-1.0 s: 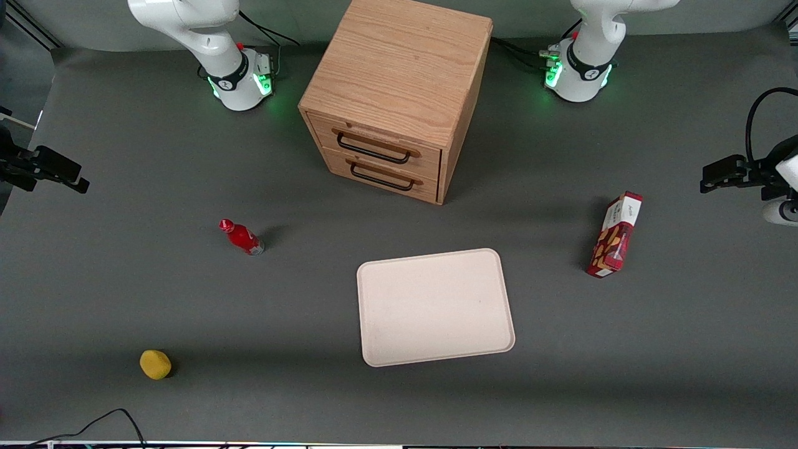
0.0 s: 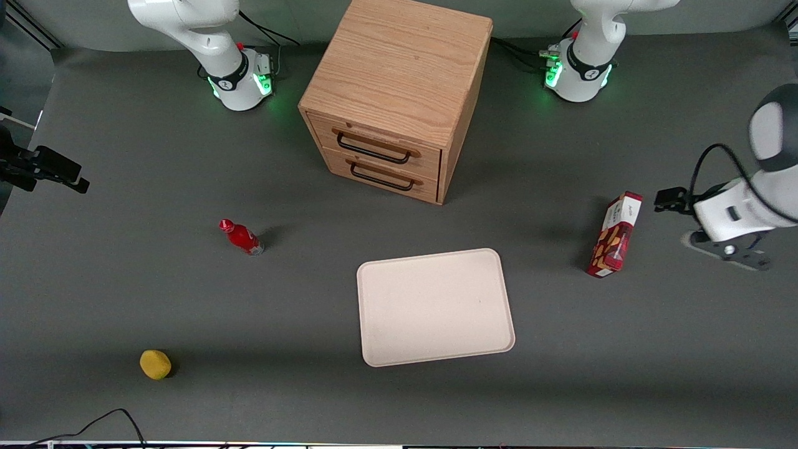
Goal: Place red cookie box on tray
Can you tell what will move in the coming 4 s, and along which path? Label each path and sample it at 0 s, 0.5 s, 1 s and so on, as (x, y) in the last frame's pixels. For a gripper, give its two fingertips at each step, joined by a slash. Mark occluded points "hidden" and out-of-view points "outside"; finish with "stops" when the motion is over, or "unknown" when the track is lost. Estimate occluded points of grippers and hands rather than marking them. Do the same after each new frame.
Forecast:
red cookie box: (615, 234) (615, 234) (615, 234) (623, 239) (611, 235) (527, 270) (498, 294) stops
gripper: (659, 207)/(703, 223) (618, 219)/(651, 237) (608, 230)/(620, 237) (631, 240)/(636, 243) (607, 226)/(613, 227) (521, 277)/(526, 276) (494, 296)/(507, 294) (530, 264)/(572, 261) (685, 151)/(742, 154)

